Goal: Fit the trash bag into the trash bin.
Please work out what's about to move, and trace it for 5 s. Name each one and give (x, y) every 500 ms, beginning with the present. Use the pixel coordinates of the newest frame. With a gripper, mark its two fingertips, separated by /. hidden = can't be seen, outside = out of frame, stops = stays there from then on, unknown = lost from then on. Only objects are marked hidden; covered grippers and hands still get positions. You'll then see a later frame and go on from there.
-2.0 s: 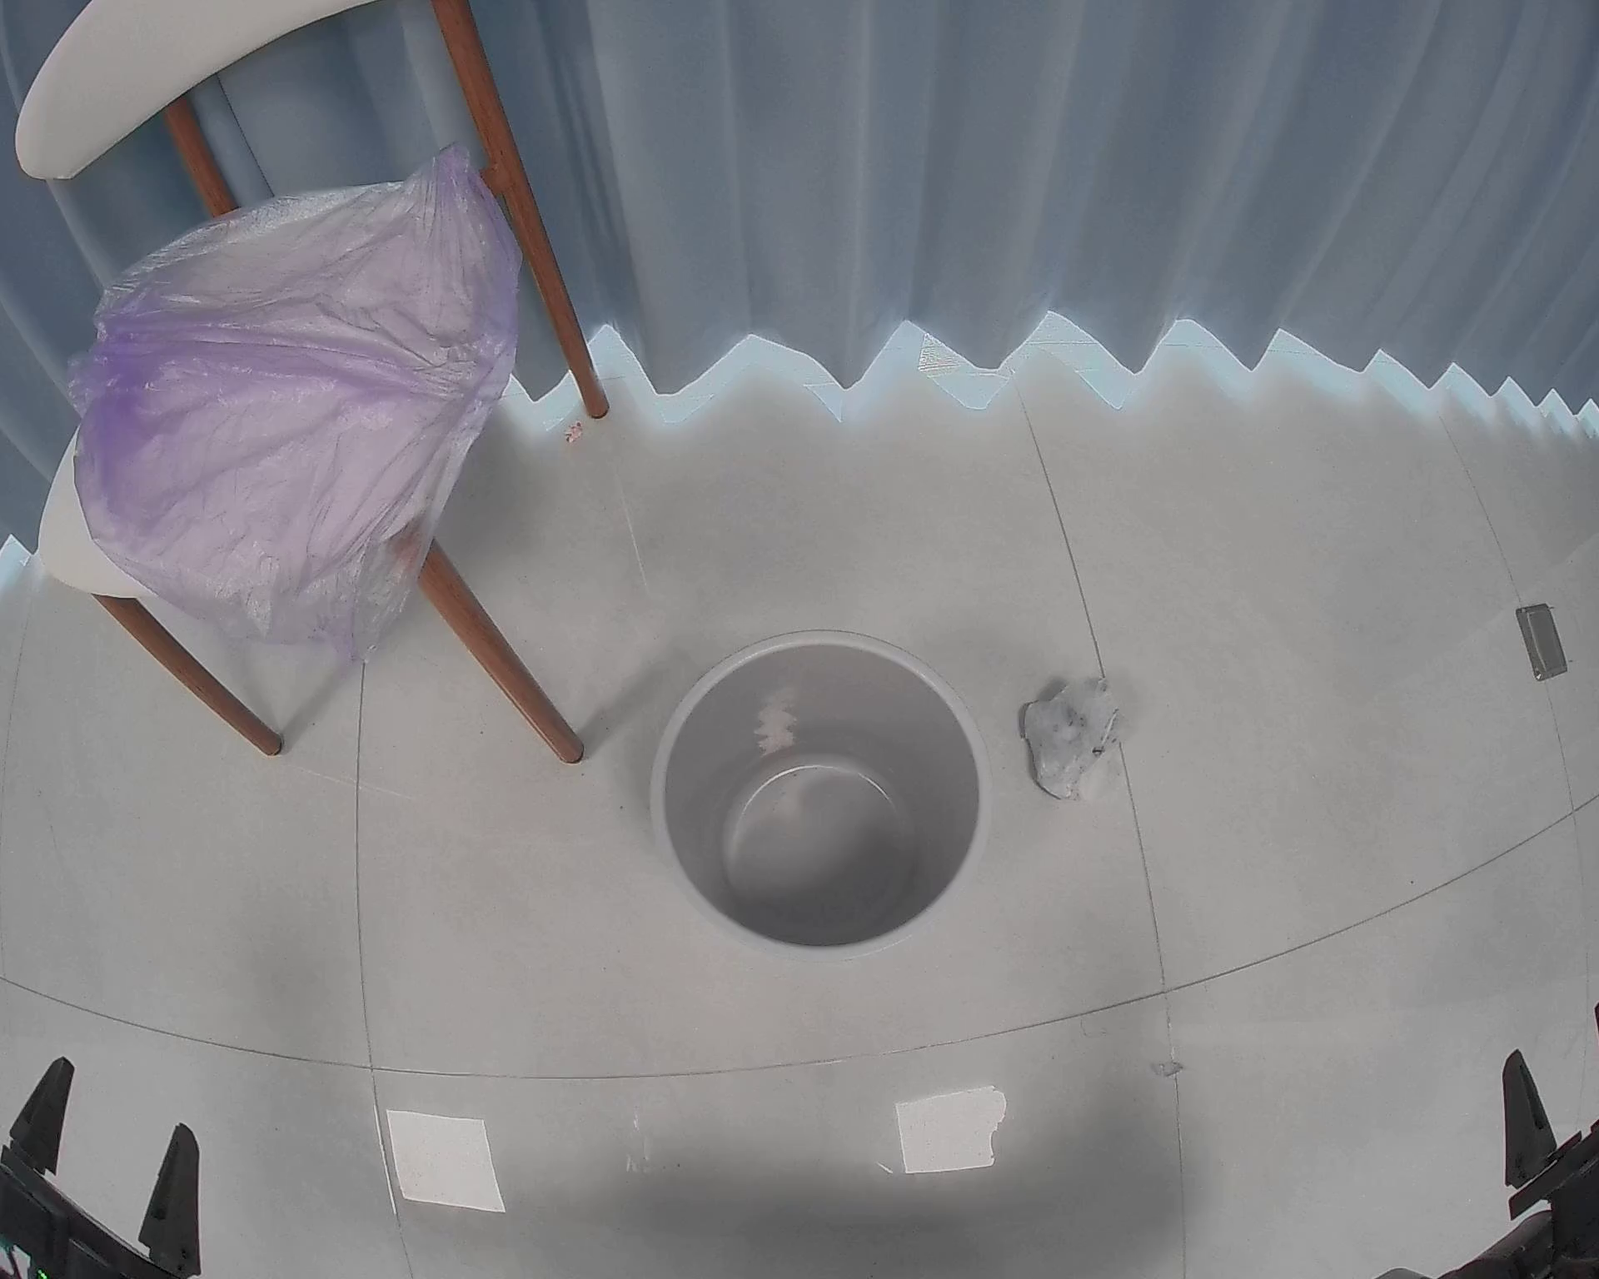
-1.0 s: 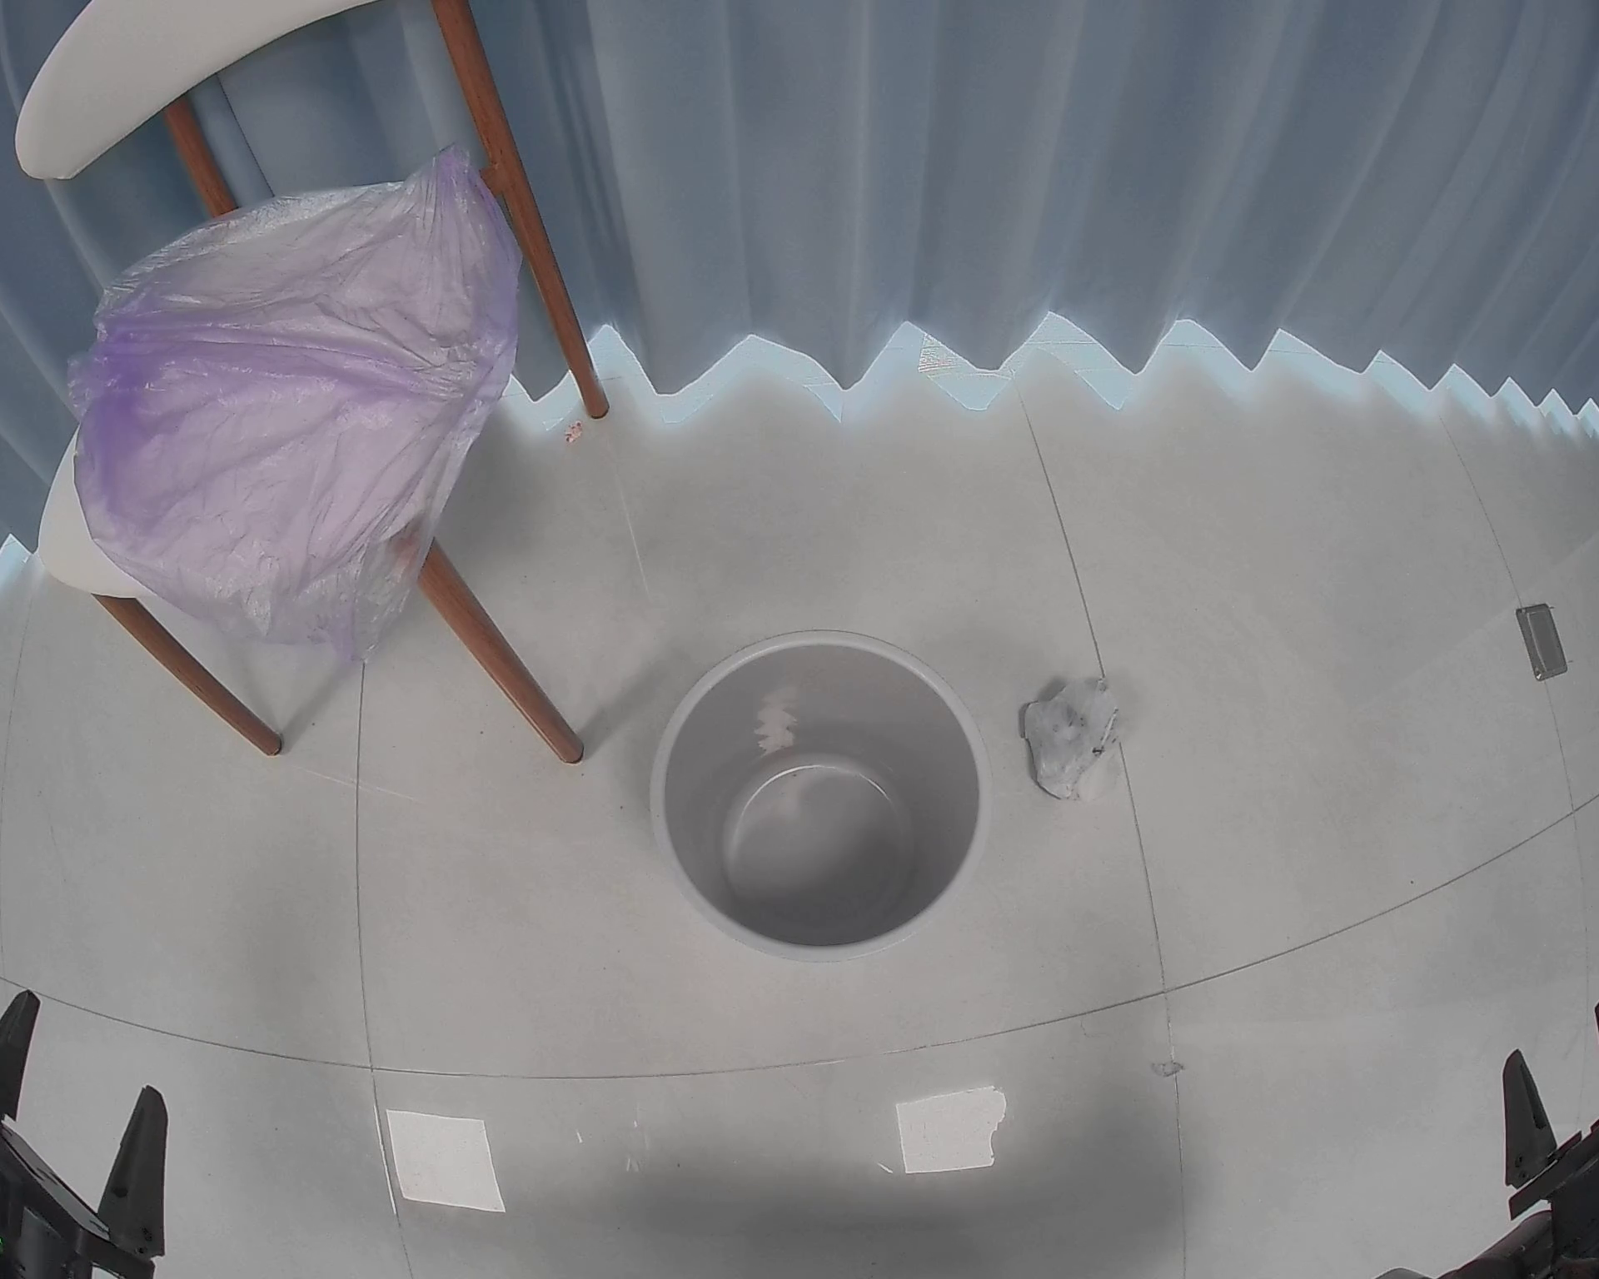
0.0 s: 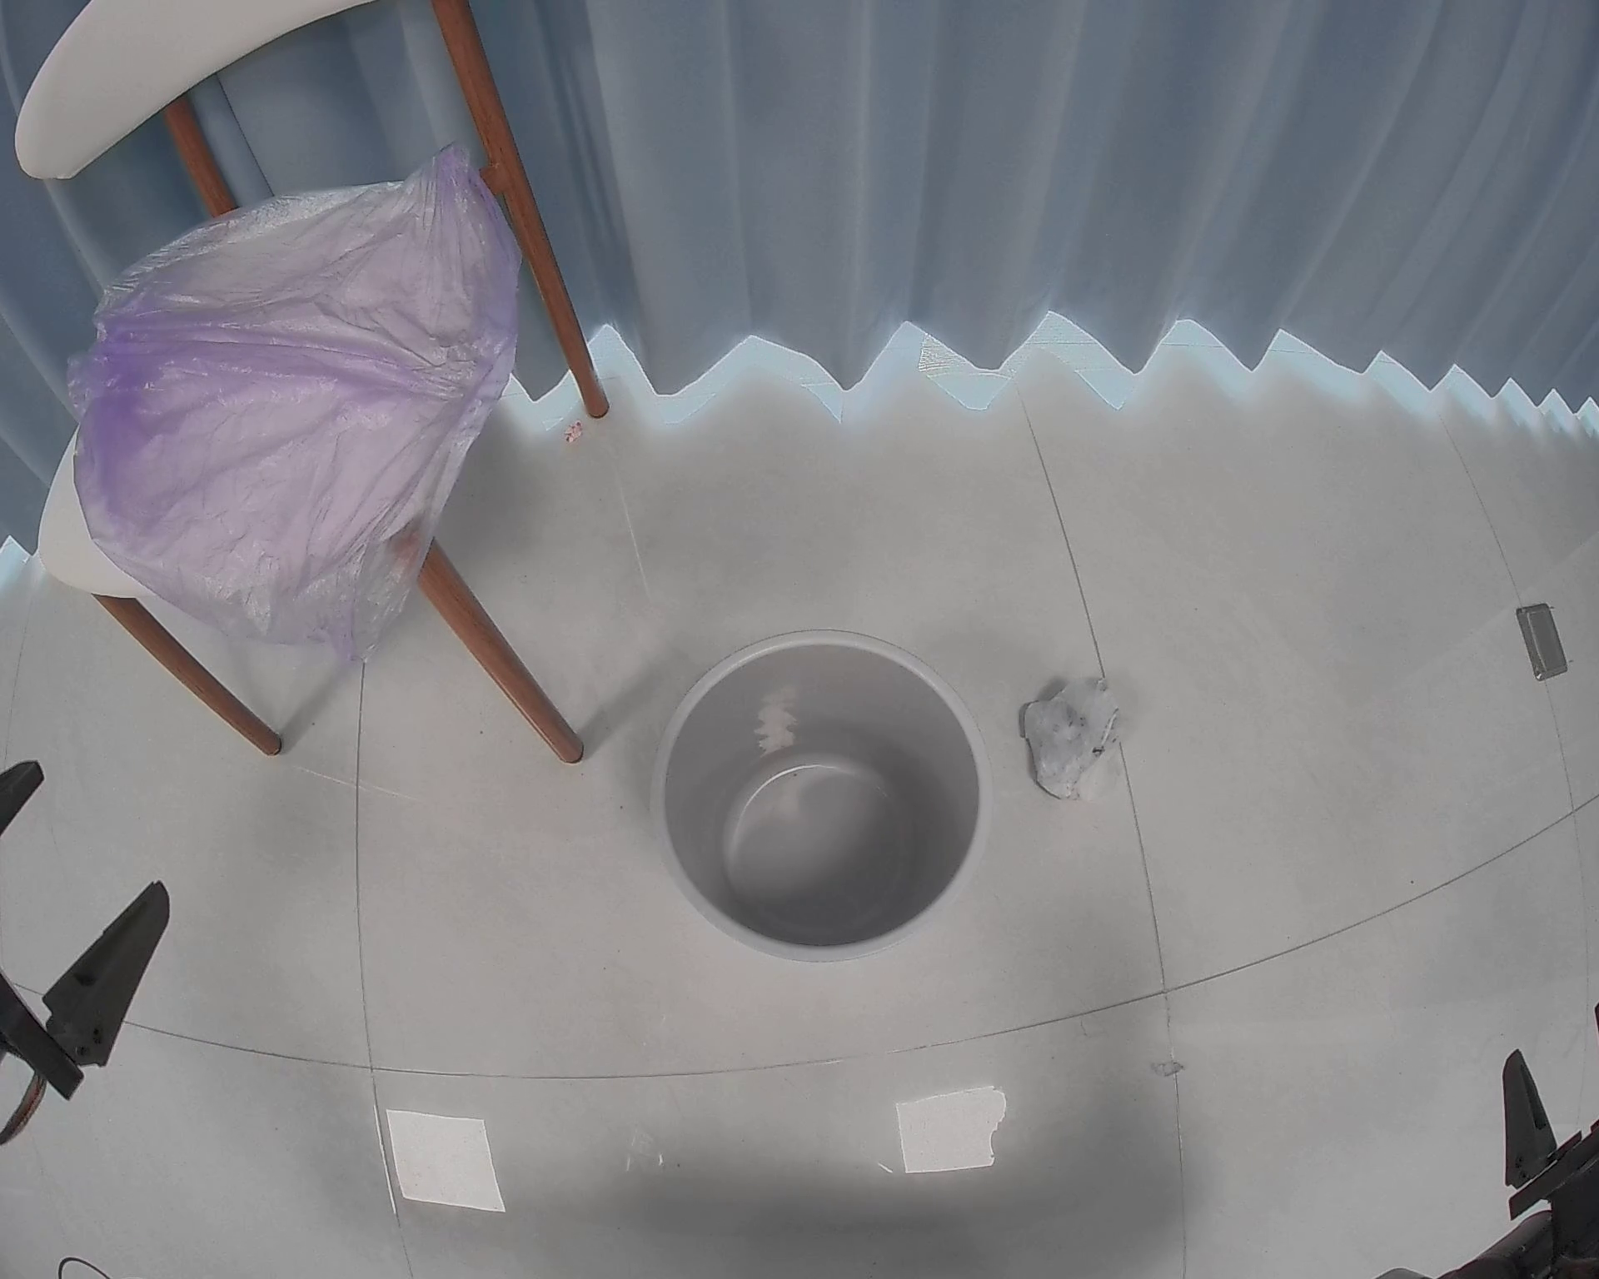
purple translucent trash bag: (295, 400) (295, 400) (295, 400) (295, 400) (295, 400) (295, 400) (295, 400) (305, 395) (334, 411) (370, 471) (394, 499)
robot's left gripper: (38, 769)/(156, 891) (134, 629)/(249, 761) (249, 544)/(366, 688) (297, 465)/(424, 588) (355, 383)/(508, 483) (393, 366)/(526, 470) (379, 370)/(497, 463) (447, 406)/(453, 411) (466, 423)/(473, 429) (478, 544)/(485, 550) (484, 624)/(490, 631)

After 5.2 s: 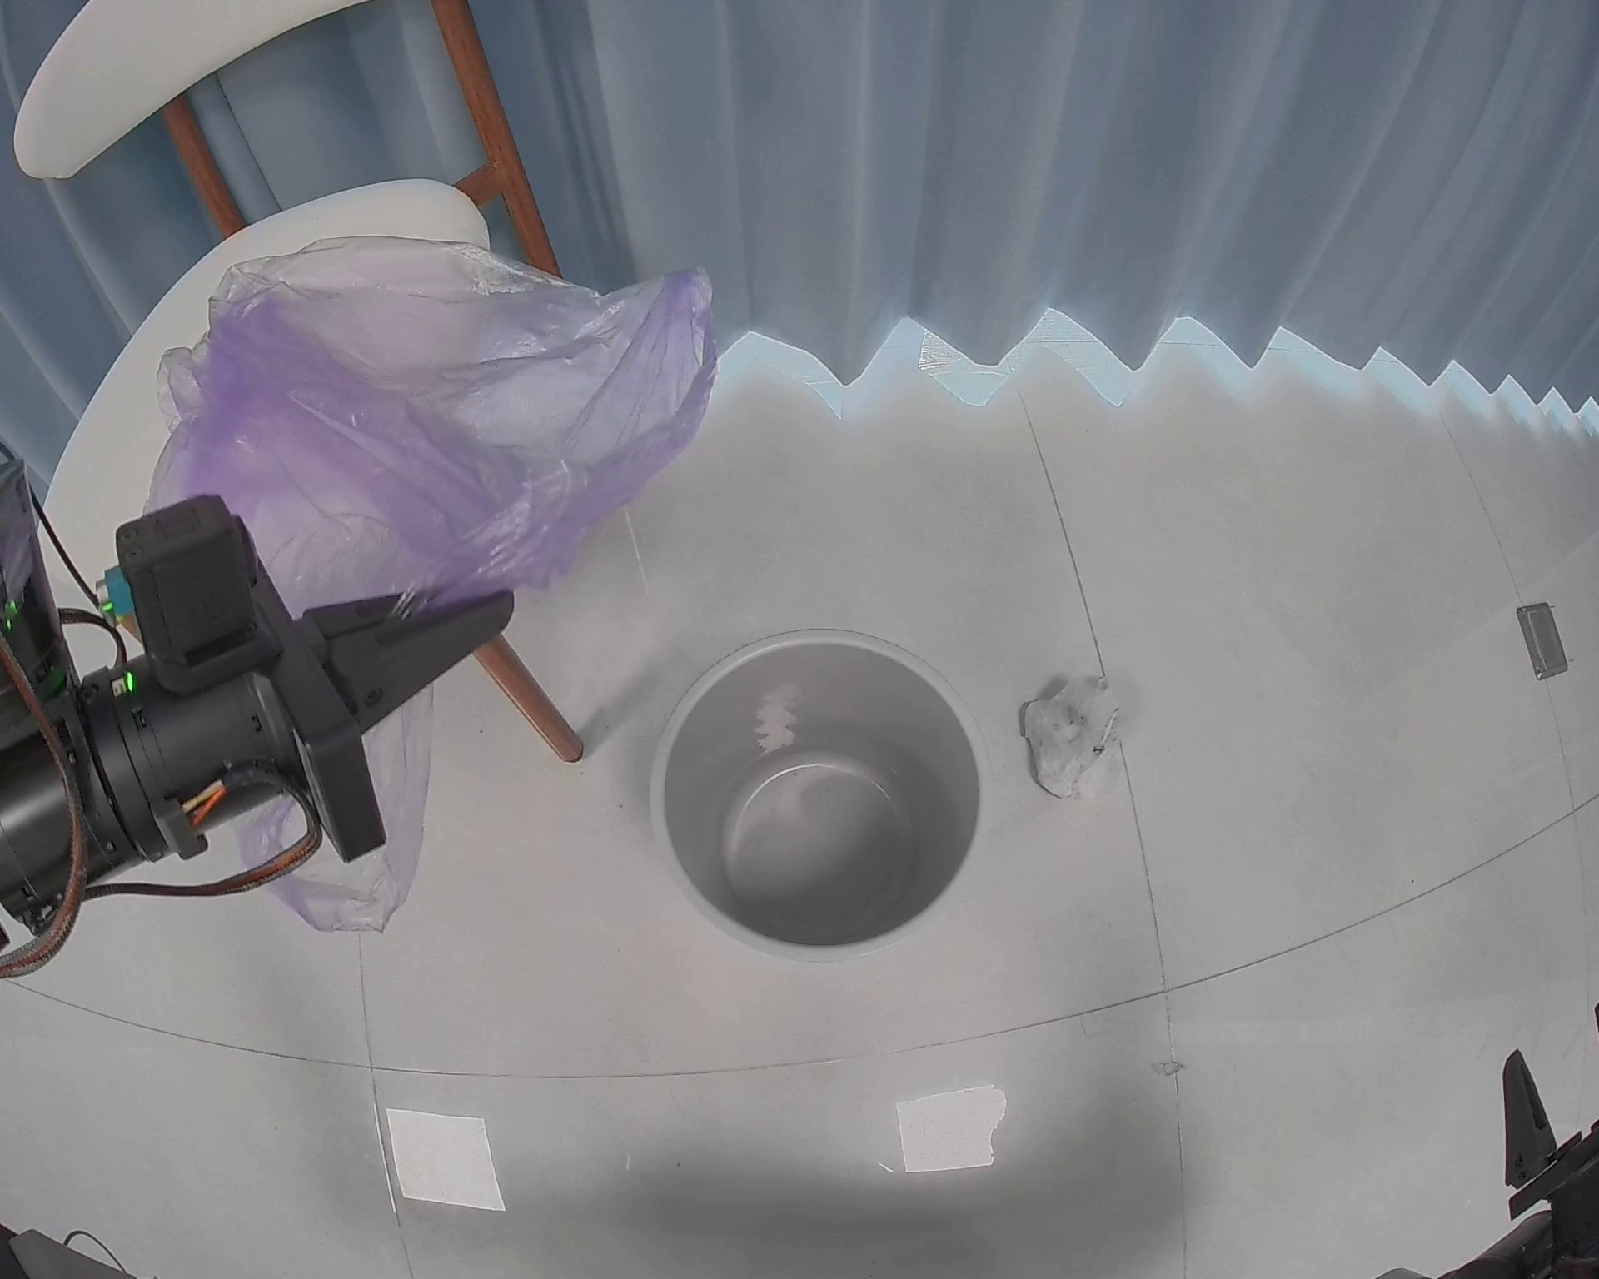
purple translucent trash bag: (400, 502) (451, 508) (505, 554) (569, 601) (649, 647) (729, 693) (763, 741) (786, 790) (802, 832) (795, 836) (786, 805)
robot's left gripper: (497, 597)/(504, 603) (571, 564)/(578, 569) (623, 615)/(631, 621) (704, 711)/(712, 720) (795, 694)/(805, 705) (870, 731)/(881, 743) (759, 774)/(767, 783) (776, 745)/(785, 753) (915, 704)/(926, 713) (828, 752)/(836, 758) (793, 679)/(801, 684)

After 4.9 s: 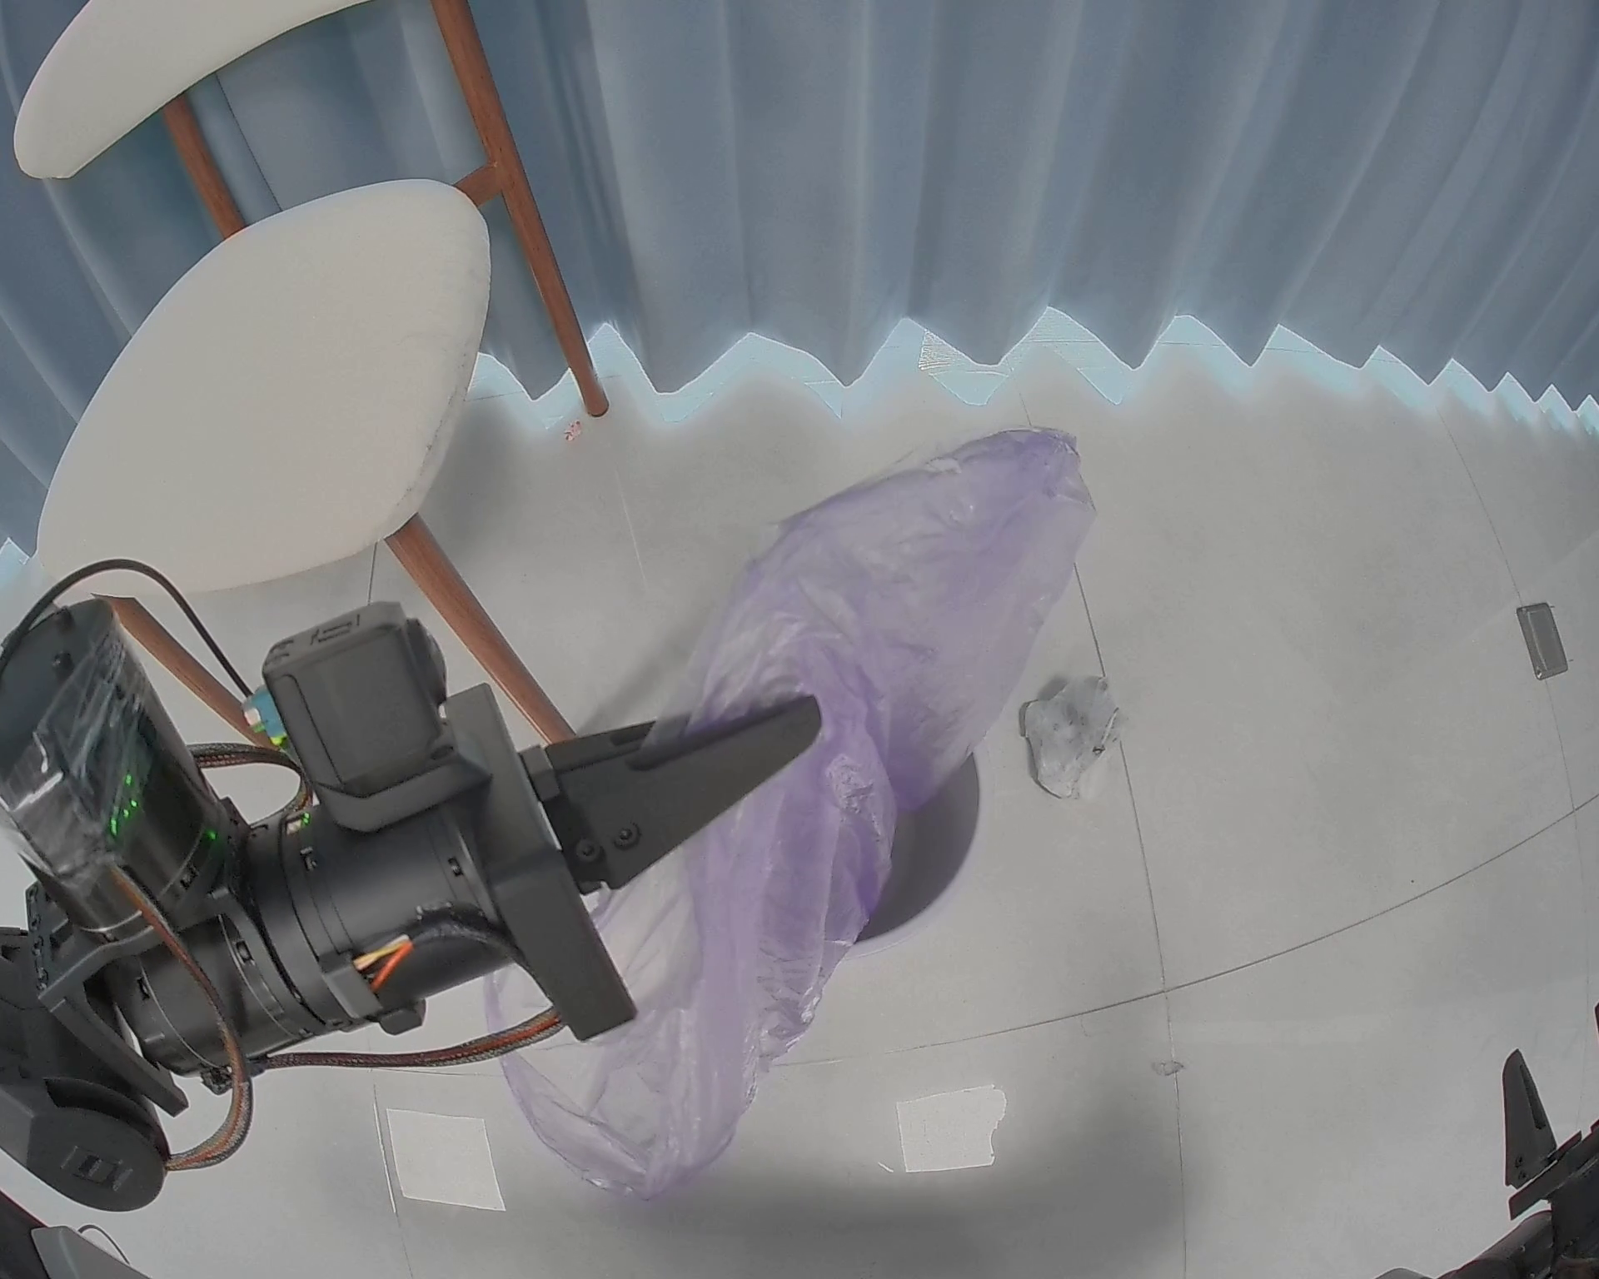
purple translucent trash bag: (795, 804) (764, 807) (729, 795) (727, 822) (750, 822) (778, 825) (779, 823) (777, 825) (784, 824) (794, 819) (797, 816)
robot's left gripper: (799, 710)/(807, 716) (771, 721)/(778, 726) (740, 704)/(747, 709) (749, 752)/(756, 758) (776, 751)/(784, 756) (807, 755)/(814, 760) (796, 738)/(803, 743) (797, 759)/(803, 764) (824, 767)/(831, 772) (836, 741)/(843, 746) (836, 729)/(843, 734)
robot's right gripper: (1516, 1059)/(1597, 1013) (1516, 1059)/(1597, 1013) (1516, 1059)/(1597, 1013) (1516, 1059)/(1597, 1013) (1515, 1060)/(1597, 1013) (1556, 1023)/outside (1562, 930)/(1588, 913) (1355, 995)/(1390, 965) (1137, 1027)/(1193, 974) (938, 1017)/(1012, 973) (845, 1097)/(850, 1095)

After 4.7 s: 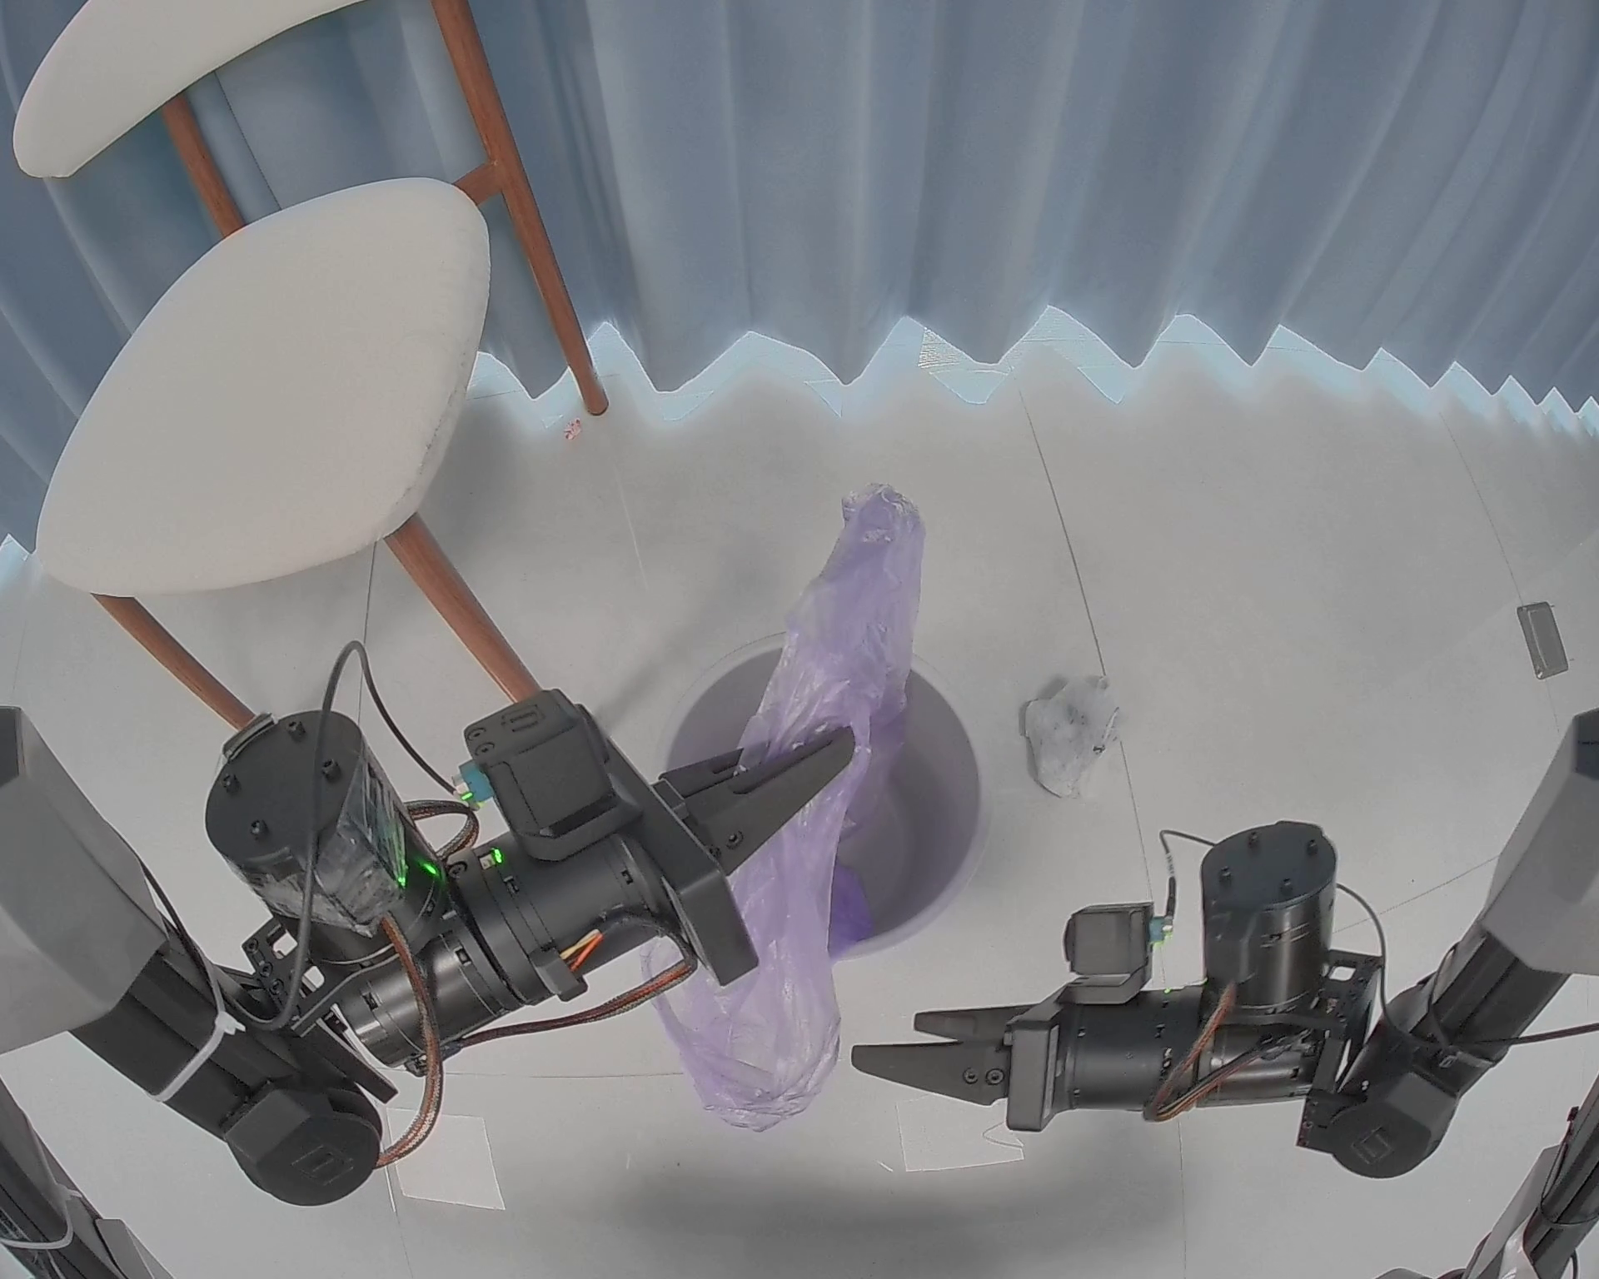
purple translucent trash bag: (797, 817) (797, 814) (799, 812) (803, 806) (806, 800) (809, 794) (816, 794) (822, 794) (824, 799) stops
robot's left gripper: (836, 736)/(843, 741) (837, 727)/(845, 731) (842, 727)/(849, 732) (839, 722)/(846, 727) (834, 726)/(841, 731) (841, 722)/(847, 727) (850, 725)/(857, 730) (859, 734)/(866, 739) (861, 744)/(868, 749) (846, 767)/(853, 771) (841, 768)/(848, 773)
robot's right gripper: (865, 1058)/(927, 1028) (784, 1116)/(789, 1113) (694, 1102)/(699, 1100) (723, 934)/(728, 935) (792, 771)/(797, 772) (787, 895)/(792, 896) (660, 1031)/(666, 1030) (668, 907)/(673, 907) (769, 771)/(773, 773) (788, 865)/(792, 867) (973, 921)/(978, 922)

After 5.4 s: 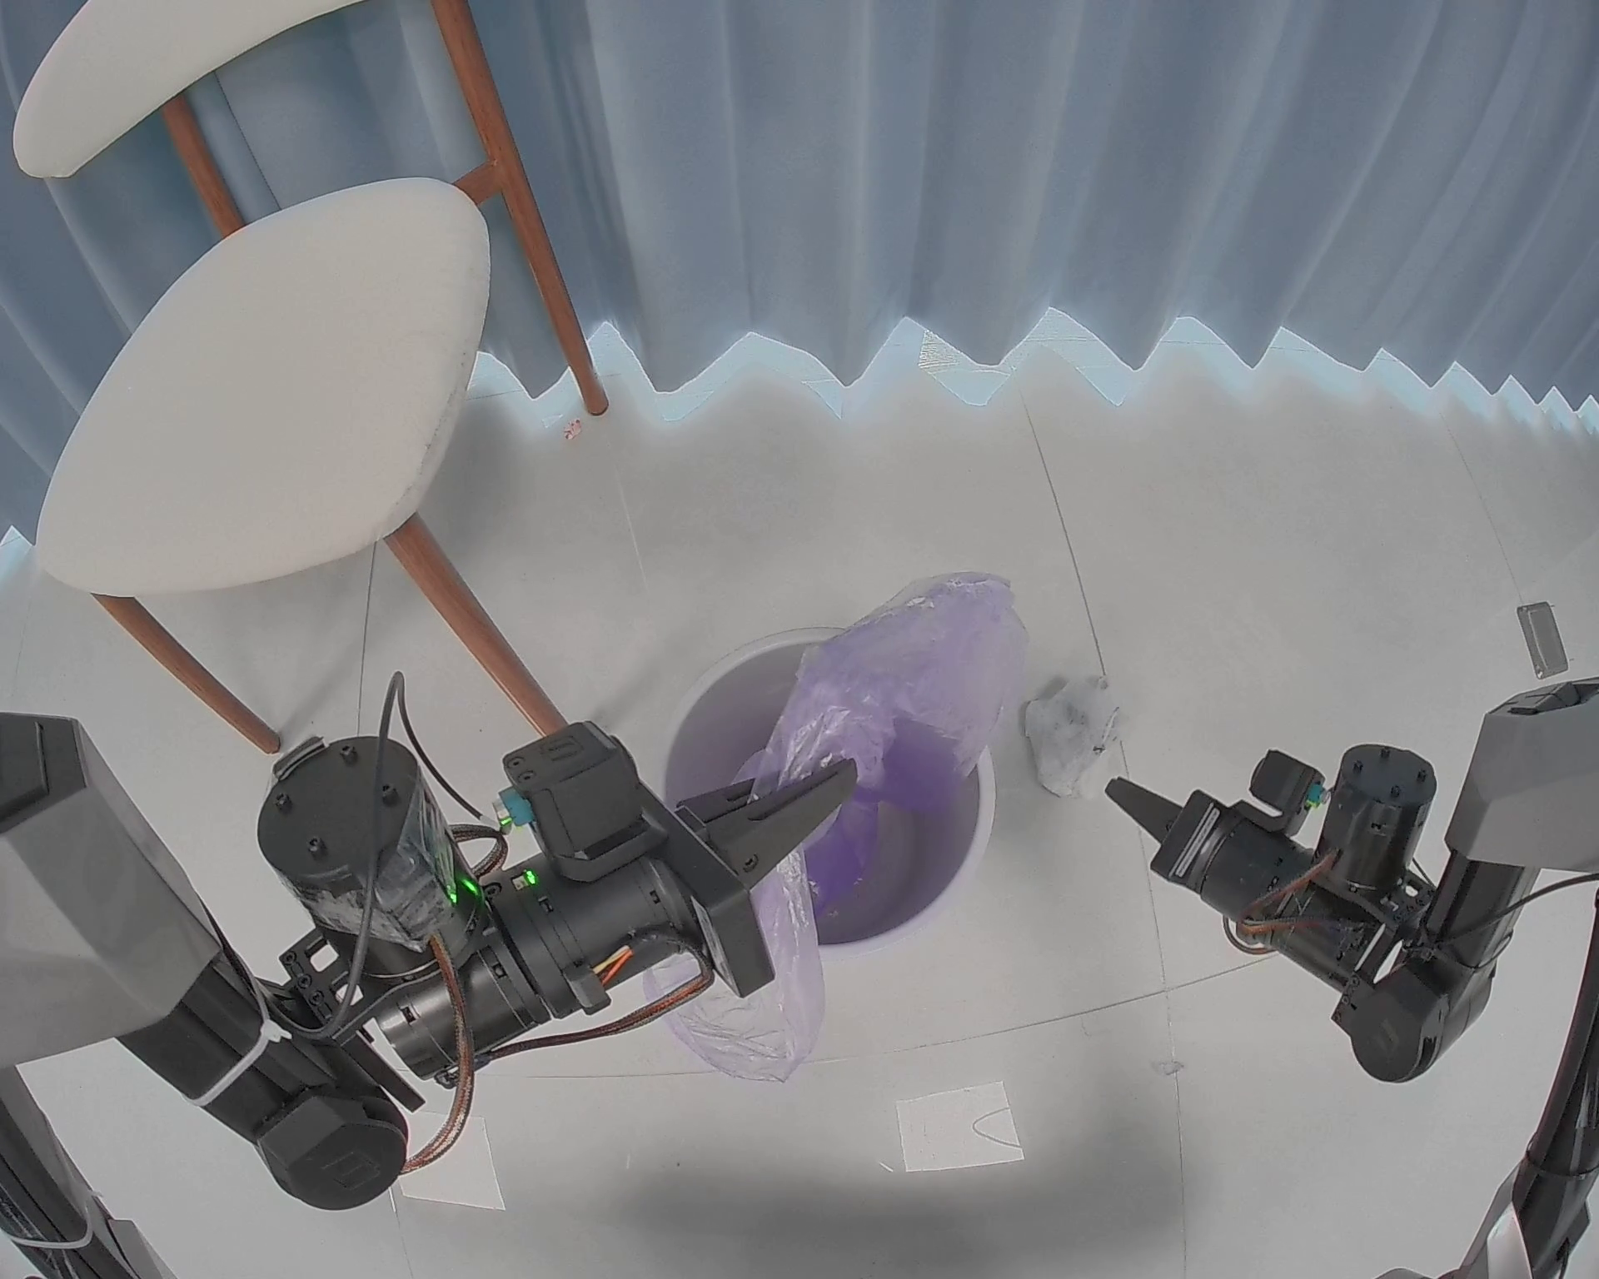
purple translucent trash bag: (827, 807) (830, 809) (824, 812) (799, 839) (780, 847) (794, 854) (809, 862) (824, 869) (827, 869) (835, 864) (844, 864)
robot's left gripper: (839, 768)/(846, 773) (846, 773)/(852, 778) (849, 782)/(857, 787) (840, 779)/(846, 784) (796, 813)/(802, 817) (793, 921)/(799, 927) (807, 987)/(813, 993) (808, 988)/(813, 993) (808, 970)/(814, 976) (817, 961)/(823, 967) (815, 955)/(821, 961)
robot's right gripper: (1114, 794)/(1118, 796) (1084, 684)/(1088, 685) (992, 663)/(996, 664) (879, 742)/(883, 742) (940, 697)/(959, 702) (977, 818)/(1056, 863) (917, 877)/(1005, 911) (906, 927)/(999, 956) (923, 975)/(1016, 999) (898, 913)/(990, 950) (951, 905)/(955, 908)

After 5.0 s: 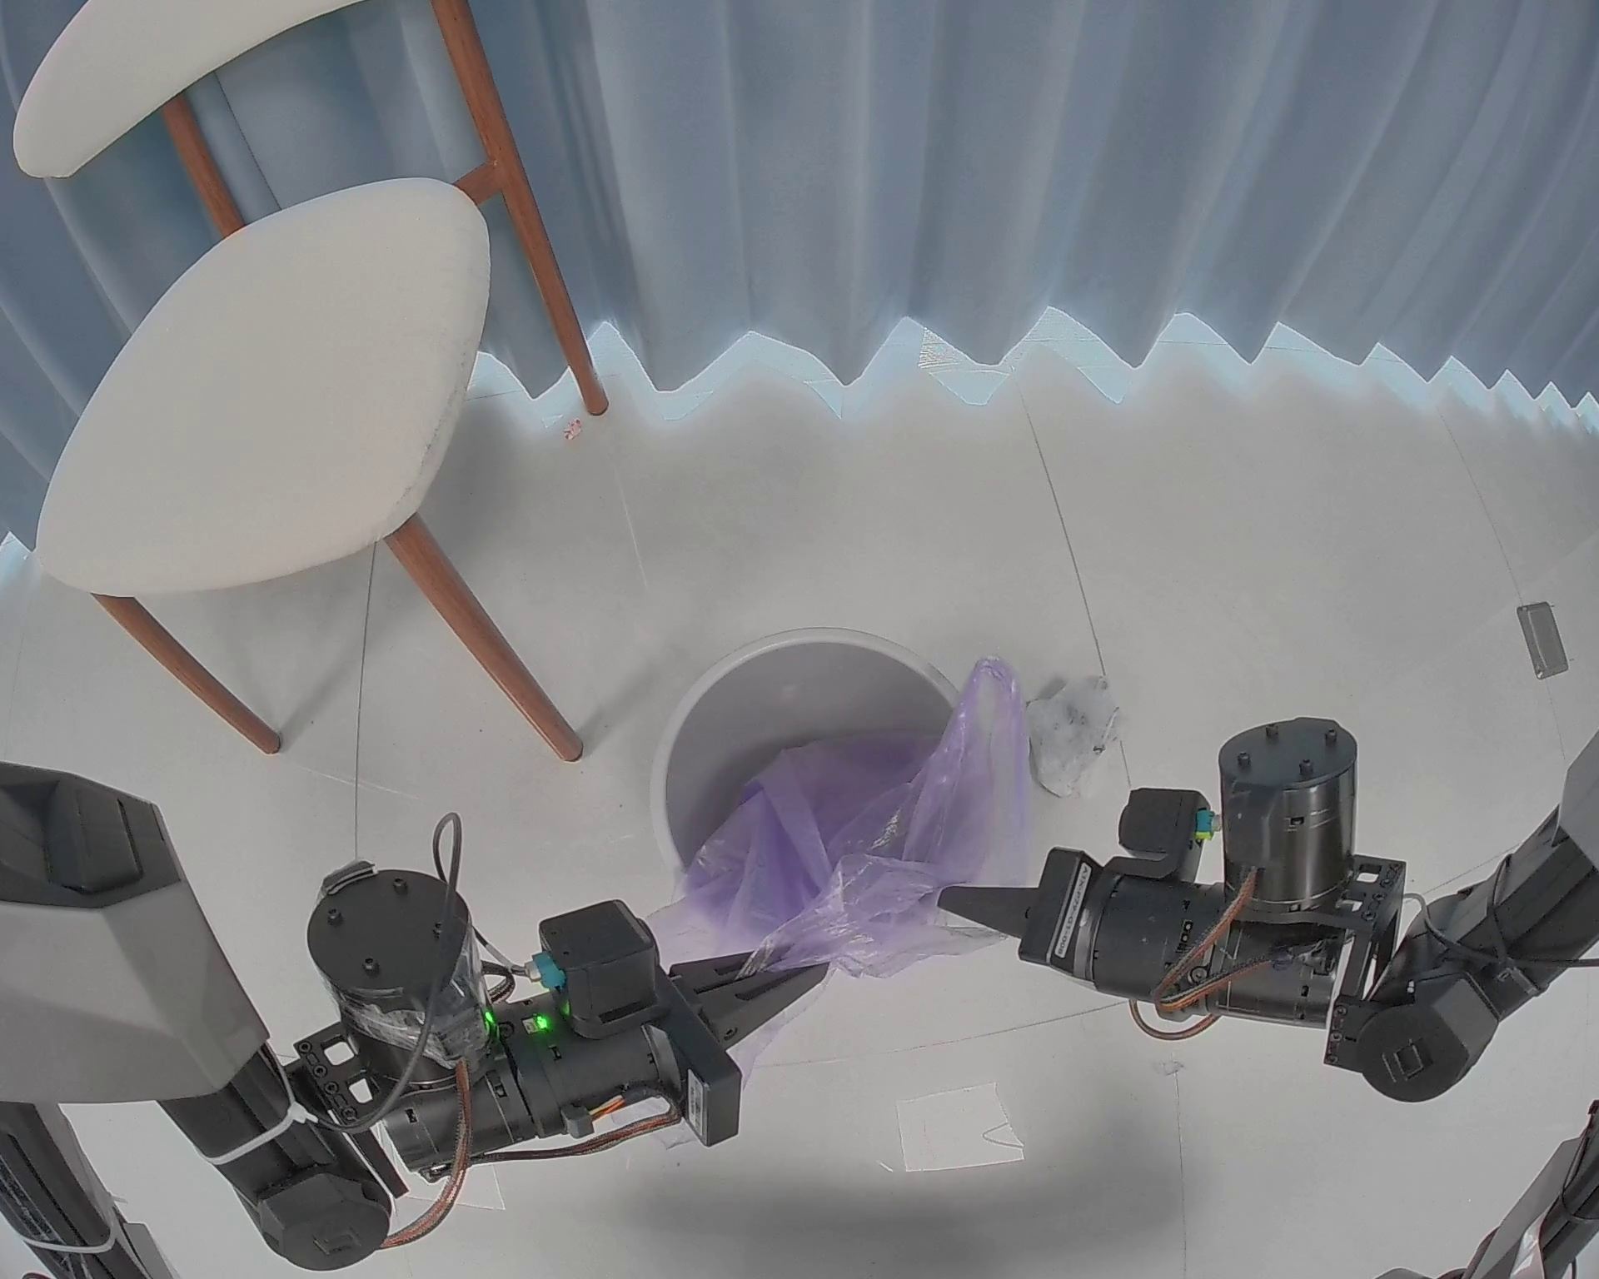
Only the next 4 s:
purple translucent trash bag: (844, 864) (852, 887) (859, 910) (862, 930) (862, 946) (860, 955) stops
robot's left gripper: (815, 955)/(821, 961) (799, 937)/(868, 1008) (724, 795)/(861, 869) (735, 849)/(864, 931) (806, 904)/(911, 1022) (776, 910)/(870, 1035) (742, 921)/(830, 1052) (725, 963)/(788, 1117) (731, 970)/(784, 1091)
robot's right gripper: (951, 905)/(955, 908) (962, 888)/(966, 890) (1013, 909)/(1018, 908) (1024, 927)/(1029, 926) (1018, 971)/(1023, 969) stops

